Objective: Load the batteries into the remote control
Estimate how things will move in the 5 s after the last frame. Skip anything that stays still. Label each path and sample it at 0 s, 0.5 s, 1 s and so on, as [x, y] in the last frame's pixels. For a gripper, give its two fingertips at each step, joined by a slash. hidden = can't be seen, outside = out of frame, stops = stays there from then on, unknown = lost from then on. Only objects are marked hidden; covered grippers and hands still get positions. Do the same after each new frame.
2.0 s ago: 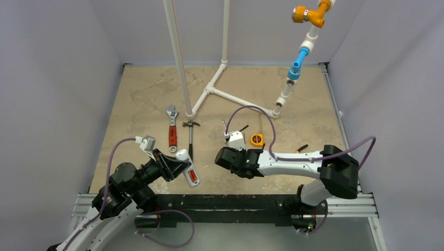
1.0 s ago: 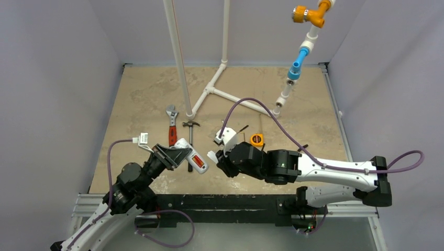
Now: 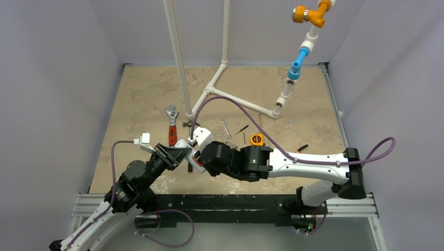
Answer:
white remote control: [191, 156] [190, 157] [189, 158] [185, 159] [183, 159] [183, 160] [181, 161] stops
white battery cover: [196, 160] [195, 162] hidden [210, 135] stops
robot's left gripper: [189, 149]/[190, 148] [189, 149]/[190, 148] [186, 152]/[187, 150] [182, 153]/[184, 151] [180, 153]/[182, 151] [181, 152]/[182, 151] [180, 152]/[181, 151] [177, 154]/[179, 153] stops
robot's right gripper: [204, 163]/[208, 158] [203, 161]/[205, 159] [222, 146]/[230, 142] [224, 142]/[234, 138] [252, 121]/[269, 118] [280, 126]/[296, 126] [282, 117]/[302, 119] stops

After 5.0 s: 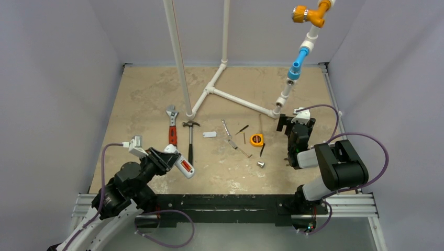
robot's right gripper: [283, 118]/[303, 120] [283, 118]/[303, 120] [283, 118]/[303, 120] [283, 118]/[303, 120] [283, 118]/[303, 120] [285, 119]/[306, 122] [256, 120]/[275, 120] [210, 128]/[221, 118] [209, 139]/[213, 132] stops

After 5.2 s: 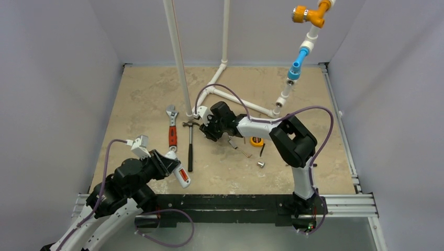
white battery cover: [210, 135] hidden hidden hidden hidden [216, 124] [216, 125] [216, 127] [215, 132] [217, 145] [223, 169]
robot's right gripper: [208, 137]/[211, 131] [208, 132]/[209, 130] [208, 132]/[208, 131] [207, 131]/[208, 130] [212, 126]/[213, 125] [215, 124]/[215, 124] [216, 124]/[217, 124] [216, 127]/[218, 125] [213, 130]/[214, 129] [217, 140]/[218, 139] [223, 166]/[224, 165]

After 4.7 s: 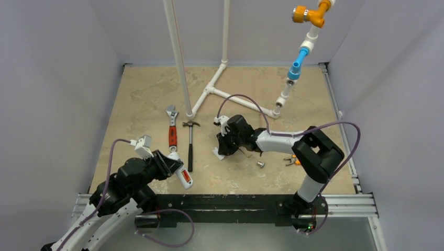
white battery cover: [219, 153] [224, 172] [222, 172] [218, 171] [218, 171] [219, 171] [222, 176] hidden hidden [225, 187] [225, 187]
robot's right gripper: [219, 153]/[221, 152] [224, 176]/[231, 170] [232, 174]/[233, 174] [216, 179]/[217, 178] [198, 171]/[199, 171] [216, 164]/[216, 164] [230, 170]/[230, 169] [220, 181]/[220, 181] [218, 183]/[220, 182] [226, 175]/[227, 175] [237, 186]/[237, 186]

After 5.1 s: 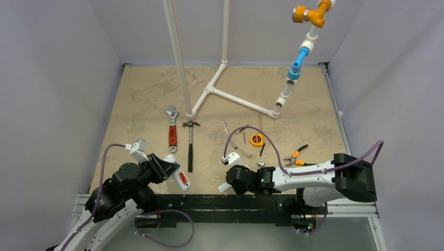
white remote control: [178, 173] [178, 173] [178, 173] [177, 173] [176, 173] [176, 173] [177, 173] [177, 173] [181, 170] [188, 165] [195, 157]
white battery cover: [225, 187] [222, 187] hidden hidden [229, 171] hidden hidden hidden hidden hidden hidden
robot's left gripper: [176, 165]/[178, 165] [176, 165]/[178, 165] [175, 165]/[178, 164] [174, 166]/[177, 165] [174, 166]/[176, 165] [174, 166]/[176, 165] [175, 166]/[177, 165] [175, 166]/[177, 165] [175, 165]/[177, 165] [186, 159]/[188, 158] [193, 150]/[195, 150]
robot's right gripper: [233, 187]/[234, 186] [222, 191]/[223, 190] [219, 185]/[219, 185] [220, 175]/[221, 174] [219, 164]/[223, 162] [222, 164]/[232, 159] [226, 174]/[236, 169] [230, 175]/[236, 172] [230, 175]/[235, 173] [231, 173]/[236, 171] [229, 166]/[233, 163]

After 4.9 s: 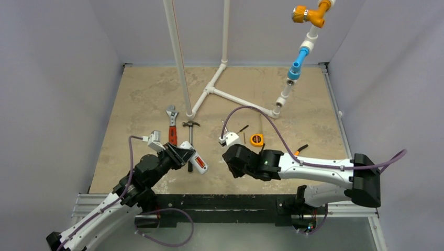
white remote control: [194, 157] [201, 153] stops
white battery cover: hidden [215, 153] [210, 154] [208, 156] stops
robot's left gripper: [192, 151]/[194, 150] [199, 147]/[200, 146] stops
robot's right gripper: [230, 168]/[235, 165] [220, 159]/[224, 155] [216, 160]/[220, 156] [213, 160]/[217, 157] [213, 160]/[217, 157] [212, 161]/[216, 157] [212, 162]/[216, 158] [212, 160]/[216, 157] [210, 161]/[215, 156] [207, 161]/[215, 154] [201, 158]/[214, 147]

